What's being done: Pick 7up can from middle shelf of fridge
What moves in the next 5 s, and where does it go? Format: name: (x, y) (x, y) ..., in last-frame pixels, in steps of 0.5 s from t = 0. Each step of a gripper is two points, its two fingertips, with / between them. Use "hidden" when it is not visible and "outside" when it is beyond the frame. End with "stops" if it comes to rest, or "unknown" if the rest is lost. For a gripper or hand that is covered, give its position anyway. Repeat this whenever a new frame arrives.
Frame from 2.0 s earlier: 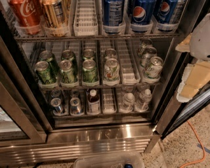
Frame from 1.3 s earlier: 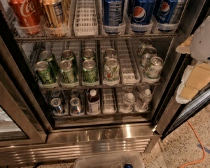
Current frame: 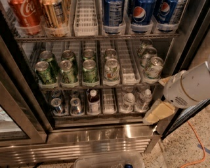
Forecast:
gripper with yellow fingers: (144, 122)/(159, 81) (143, 124)/(159, 84) (138, 130)/(157, 94) (131, 134)/(155, 105) (124, 131)/(153, 109) (133, 124)/(168, 104) (147, 113)/(186, 98) (145, 112)/(185, 99) (142, 112)/(183, 99) (142, 102)/(185, 94) (139, 96)/(184, 92)

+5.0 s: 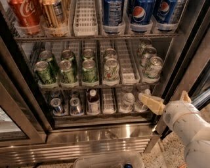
gripper with yellow fingers: (139, 96)/(184, 92) (140, 92)/(185, 91) (138, 96)/(182, 93) (133, 100)/(176, 98) (128, 103)/(169, 102) (123, 106)/(162, 107) (118, 103)/(157, 109) (116, 99)/(155, 103) (116, 98)/(156, 100) (117, 97)/(157, 97) (118, 96)/(158, 95)

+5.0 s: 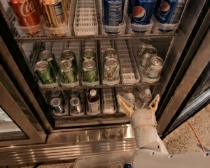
gripper with yellow fingers: (118, 96)/(158, 95) (118, 93)/(159, 93) (118, 90)/(159, 91) (120, 87)/(162, 88) (124, 85)/(161, 86) (127, 83)/(161, 83) (129, 80)/(161, 81) (130, 80)/(162, 80) (129, 79)/(163, 79) (131, 78)/(162, 78) (136, 73)/(165, 75)

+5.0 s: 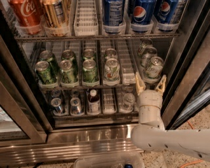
silver 7up can: (154, 68) (154, 68) (154, 68) (153, 68) (153, 68) (153, 68) (153, 68) (153, 67) (154, 65) (156, 64) (158, 65)
silver 7up can: (148, 57) (148, 57) (148, 57) (148, 57) (148, 57) (148, 57) (148, 57) (148, 57) (148, 58) (149, 60) (151, 63)
silver 7up can: (144, 49) (144, 49) (144, 49) (144, 49) (144, 49) (144, 49) (144, 49) (144, 49) (145, 49) (145, 50) (147, 53)
gripper with yellow fingers: (136, 73)/(165, 75) (139, 68)/(166, 71) (139, 65)/(166, 68) (140, 65)/(164, 68) (140, 64)/(163, 67) (143, 64)/(163, 67) (143, 65)/(162, 67) (143, 64)/(163, 66) (144, 62)/(164, 65) (144, 61)/(166, 64) (146, 63)/(168, 65)

